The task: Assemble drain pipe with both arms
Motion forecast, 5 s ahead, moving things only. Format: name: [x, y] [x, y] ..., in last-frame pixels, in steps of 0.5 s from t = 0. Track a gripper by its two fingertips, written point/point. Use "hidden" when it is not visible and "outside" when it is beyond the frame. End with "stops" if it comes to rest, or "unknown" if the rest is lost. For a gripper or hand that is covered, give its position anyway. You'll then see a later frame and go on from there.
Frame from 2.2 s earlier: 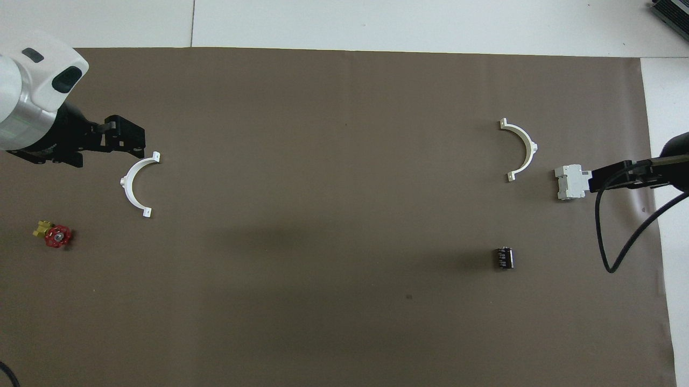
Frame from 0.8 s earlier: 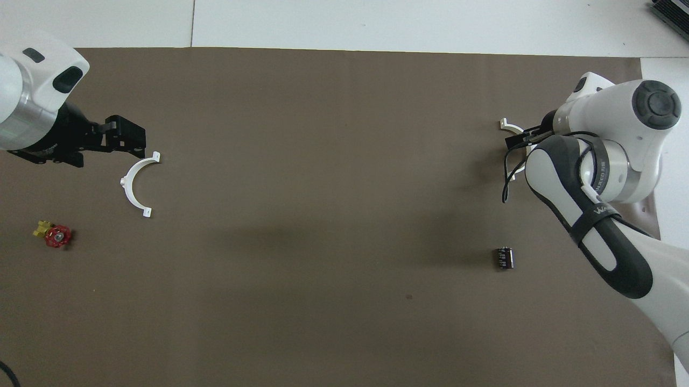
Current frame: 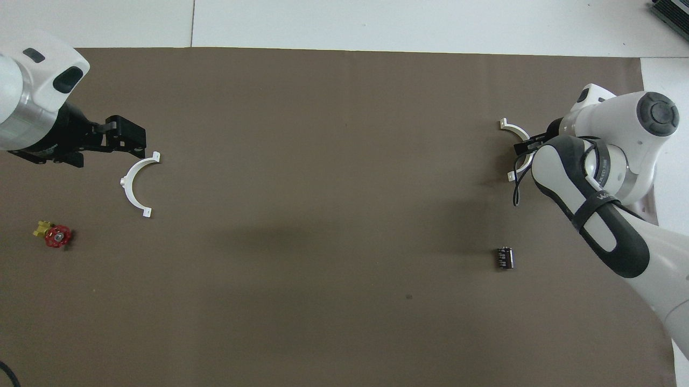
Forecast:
white half-ring pipe clamp: [520, 149] [519, 149] [491, 143] [417, 156] [351, 187] [320, 205] stops
robot's left gripper: [135, 149]/[77, 158] [135, 149]/[77, 158] [136, 149]/[78, 158] [137, 149]/[79, 158] [137, 149]/[79, 158] [137, 149]/[79, 157] [137, 148]/[79, 157] [137, 148]/[79, 157] [136, 148]/[78, 157] [133, 148]/[75, 156] [123, 142]/[66, 150]
robot's right gripper: [546, 136]/[518, 146] [534, 137]/[526, 140] [506, 133]/[498, 136] [434, 150]/[425, 152] [344, 191]/[336, 193] [333, 196]/[326, 198] [333, 198]/[325, 200] [338, 194]/[324, 198] [406, 152]/[362, 155] [532, 121]/[480, 124] [622, 150]/[562, 154]

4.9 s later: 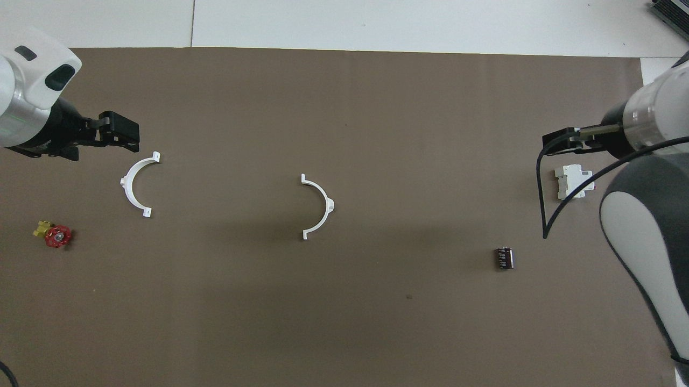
white half-ring pipe clamp: [139, 184] [139, 184] [139, 184] [139, 184] [139, 184] [139, 184] [139, 184] [139, 184] [157, 172] [215, 162] [267, 180]
robot's left gripper: [127, 142]/[70, 151] [110, 140]/[57, 146] [124, 151]/[79, 156] [133, 157]/[92, 164] [131, 175]/[93, 188] [141, 173]/[108, 193] [143, 177]/[111, 197] [139, 181]/[120, 193] [143, 182]/[140, 184] [208, 166]/[206, 168] [265, 191]/[262, 193]
robot's right gripper: [614, 145]/[555, 149] [648, 171]/[588, 171] [649, 180]/[589, 181] [648, 183]/[588, 184] [651, 181]/[591, 182] [667, 186]/[606, 187] stops

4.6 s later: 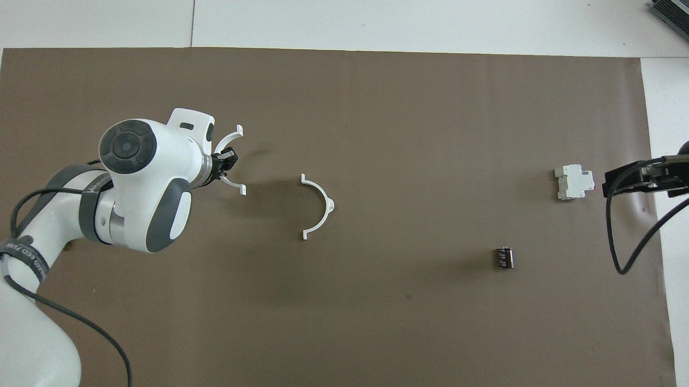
white half-ring pipe clamp: [228, 160] [276, 185] [279, 190] [280, 196] [281, 201] [281, 203] [283, 203] [286, 205] stops
robot's left gripper: [221, 169]/[219, 171] [271, 194]/[268, 196] [273, 199]/[271, 200] [277, 202]/[274, 203] [274, 207]/[271, 209] [273, 209]/[271, 210] [275, 209]/[273, 211] [280, 210]/[277, 211] [281, 212]/[279, 213] stops

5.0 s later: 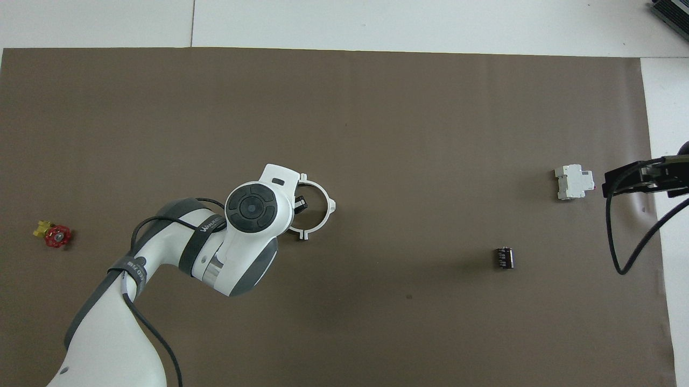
robot's left gripper: [286, 210]/[274, 216] [295, 205]/[262, 222] [294, 204]/[261, 220] [256, 192]/[214, 205] [154, 169]/[100, 175] [94, 188]/[34, 188] [82, 188]/[24, 188] [69, 181]/[9, 173] [81, 172]/[24, 164] [85, 171]/[28, 163] [96, 170]/[39, 161]

